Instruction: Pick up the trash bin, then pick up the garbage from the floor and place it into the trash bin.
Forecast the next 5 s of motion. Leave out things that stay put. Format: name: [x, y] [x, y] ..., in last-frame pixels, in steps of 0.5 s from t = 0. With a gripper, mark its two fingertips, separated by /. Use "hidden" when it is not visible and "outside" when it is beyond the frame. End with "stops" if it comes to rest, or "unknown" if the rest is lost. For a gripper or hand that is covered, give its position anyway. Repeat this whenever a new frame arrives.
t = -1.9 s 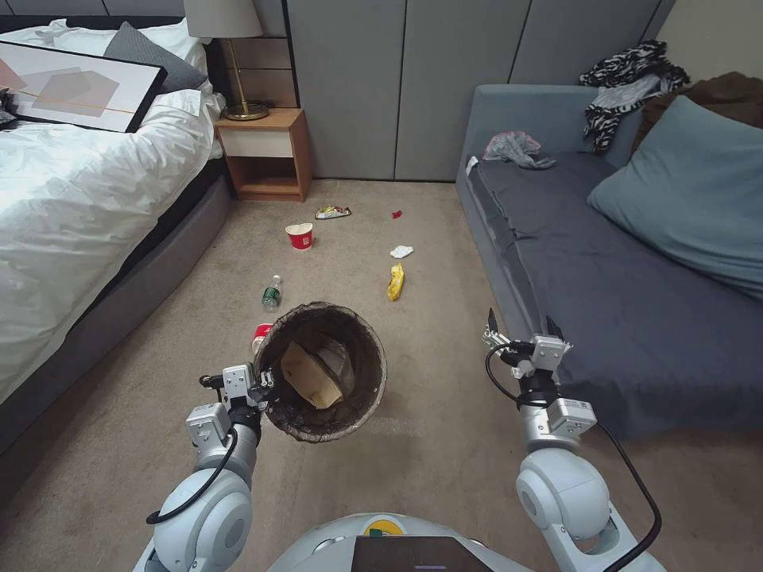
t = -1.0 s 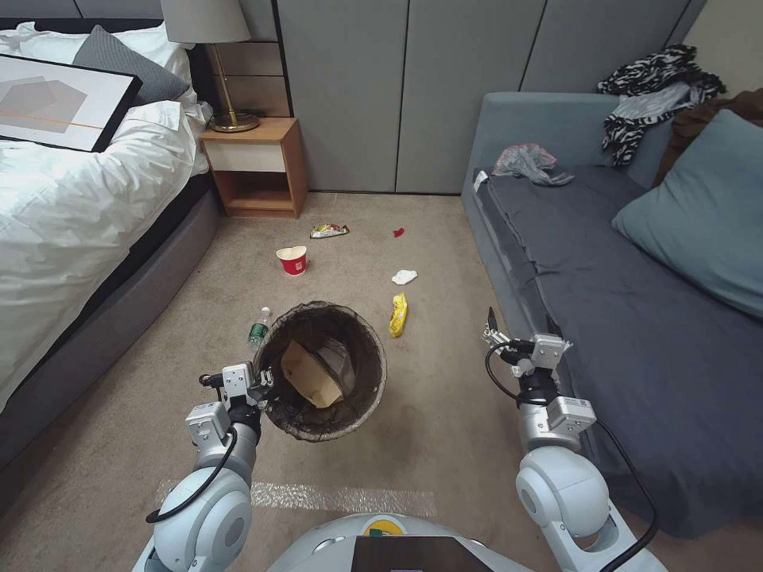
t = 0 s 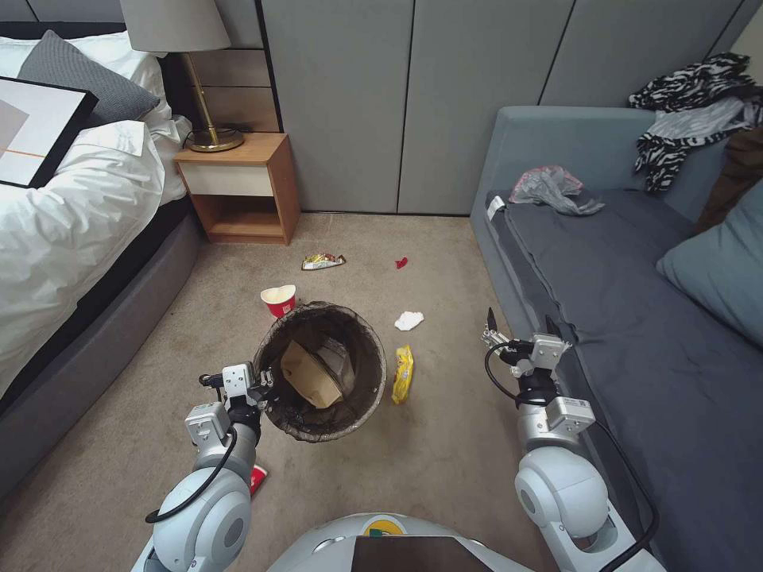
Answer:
yellow snack wrapper: [403, 374] [407, 411] stops
crumpled white tissue: [409, 321] [412, 346] stops
robot's right gripper: [546, 316]/[492, 308] [546, 315]/[493, 307] [547, 316]/[494, 308] [524, 316]/[477, 314] [483, 328]/[446, 327] [452, 345]/[418, 343] [435, 365]/[402, 363] [423, 377]/[390, 375] [425, 384]/[392, 381] [425, 390]/[391, 388] [425, 396]/[391, 394]

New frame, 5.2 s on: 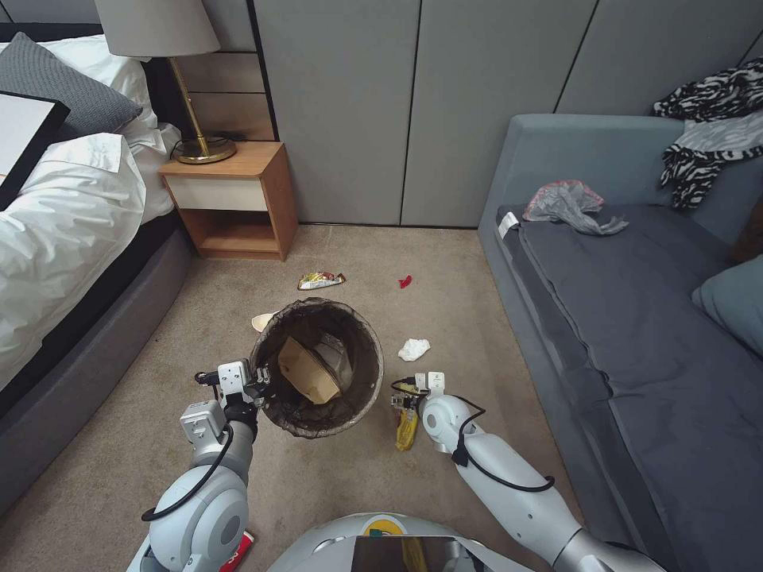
yellow snack wrapper: [408, 416] [408, 416] [408, 416] [407, 417] [407, 417] [410, 394] [425, 334] [431, 276] [372, 287] [330, 343] [327, 353]
robot's right gripper: [426, 397]/[392, 396] [424, 401]/[391, 400] [423, 404]/[390, 404] [416, 406]/[398, 406] [410, 407]/[405, 407] [408, 405]/[408, 405] [417, 364]/[417, 364] [445, 254]/[445, 254] [367, 262]/[366, 262] [323, 316]/[322, 316] [316, 337]/[315, 337]

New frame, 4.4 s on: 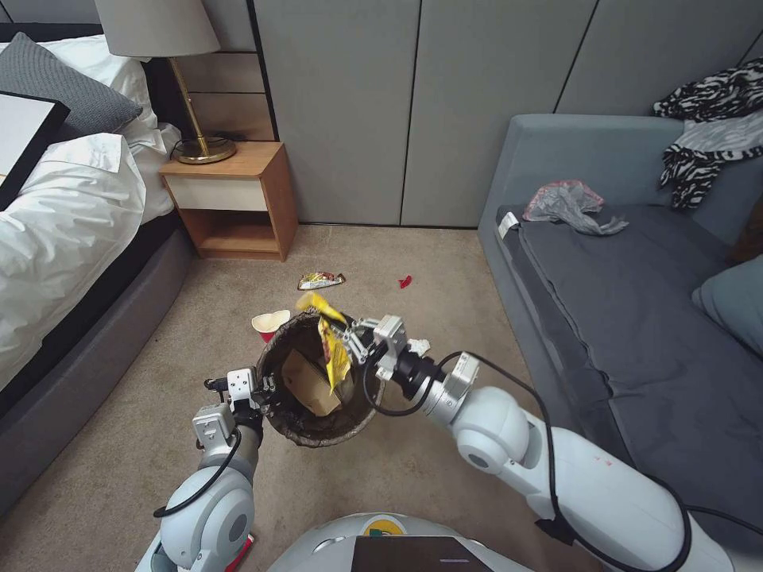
yellow snack wrapper: [330, 341] [328, 351] [325, 361] [331, 378] [331, 383] [327, 381] stops
crumpled white tissue: [414, 349] [414, 349] [414, 349] [414, 349] [414, 349] [414, 349] [414, 349] [414, 349] [415, 368] [417, 386] [418, 391]
robot's right gripper: [325, 312]/[324, 312] [316, 336]/[316, 336] [325, 332]/[311, 347] [337, 321]/[302, 355] [417, 267]/[374, 287] [516, 283]/[466, 289] [524, 305]/[474, 308] [525, 323]/[475, 323] stops

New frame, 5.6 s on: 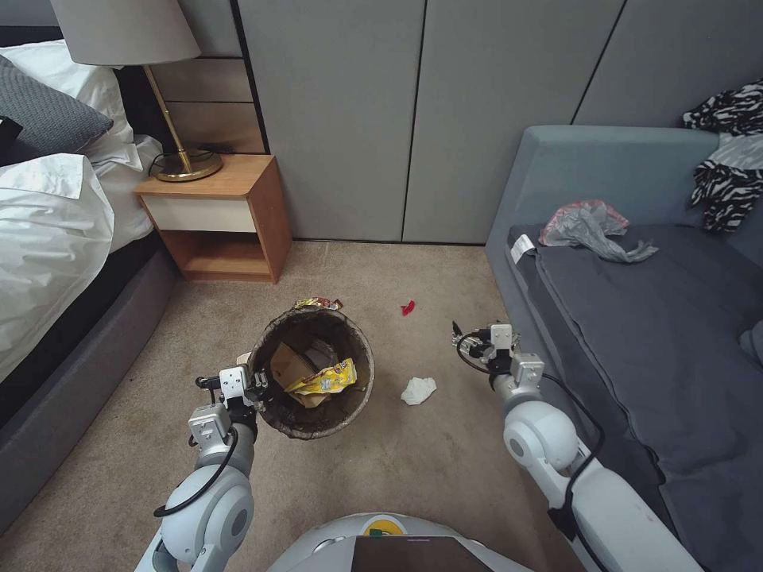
robot's right gripper: [498, 320]/[455, 320] [475, 316]/[437, 317] [447, 331]/[413, 331] [443, 342]/[410, 342] [447, 357]/[414, 356] [451, 371]/[419, 370] [450, 379]/[417, 379] [442, 380]/[409, 381] [441, 386]/[408, 388] [435, 388]/[403, 391] [427, 389]/[407, 391]

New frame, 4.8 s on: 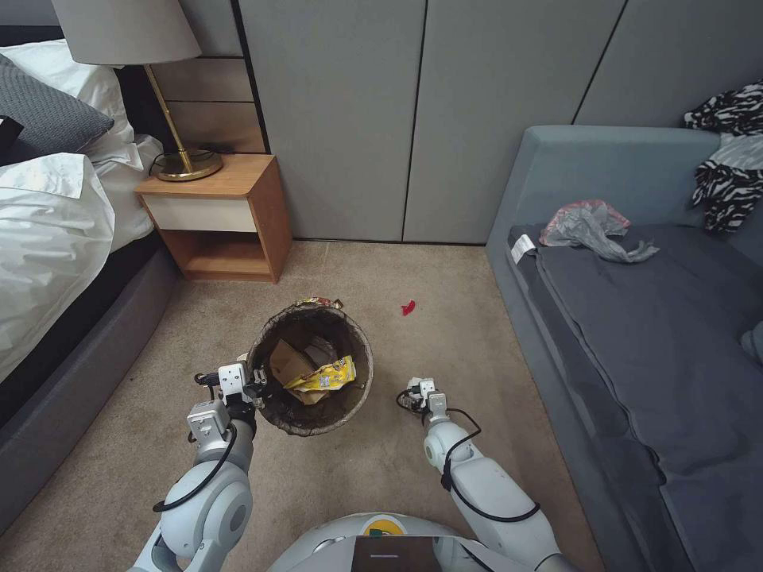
dark lined trash bin: [310, 369] [310, 368] [311, 369] [314, 375] [318, 381] [322, 387] stops
yellow snack wrapper: [323, 377] [323, 376] [323, 376] [326, 381] [329, 389] [332, 396] [335, 404] [334, 403] [334, 400] stops
crumpled white tissue: [418, 391] [416, 390] [417, 385] [432, 325] [408, 309] [373, 308] [339, 307] [323, 367] [327, 369] [332, 393] [336, 413]
robot's left gripper: [262, 354]/[262, 354] [261, 354]/[261, 353] [262, 353]/[262, 353] [266, 358]/[266, 358] [272, 367]/[272, 367] [279, 371]/[279, 371] stops
robot's right gripper: [431, 388]/[404, 391] [421, 389]/[412, 390] [417, 386]/[417, 386] [431, 325]/[431, 325] [436, 267]/[436, 267] [400, 251]/[399, 252] [344, 306]/[344, 306] [325, 370]/[325, 370] [327, 371]/[325, 374] [334, 359]/[312, 386] [343, 351]/[307, 394]

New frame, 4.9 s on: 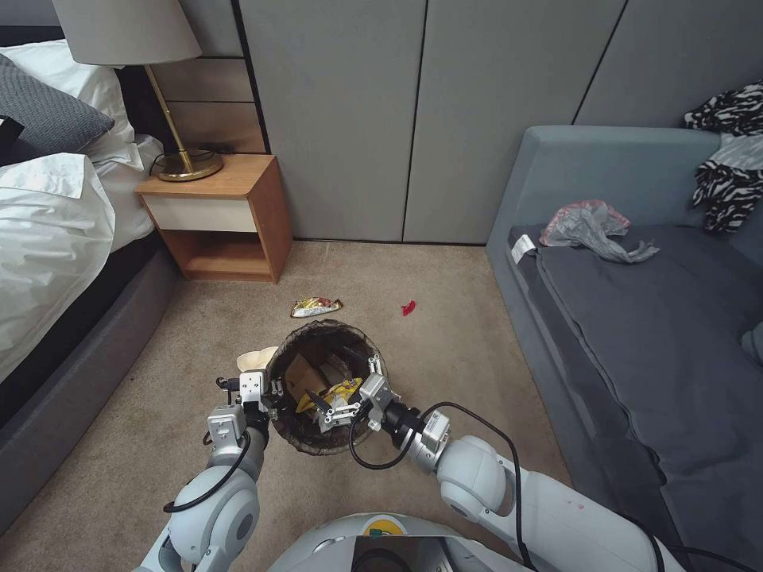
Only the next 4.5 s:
robot's right gripper: [343, 352]/[307, 394] [373, 313]/[332, 346] [481, 280]/[433, 288] [526, 307]/[477, 306] [525, 321]/[477, 318] [523, 324]/[476, 320] stops

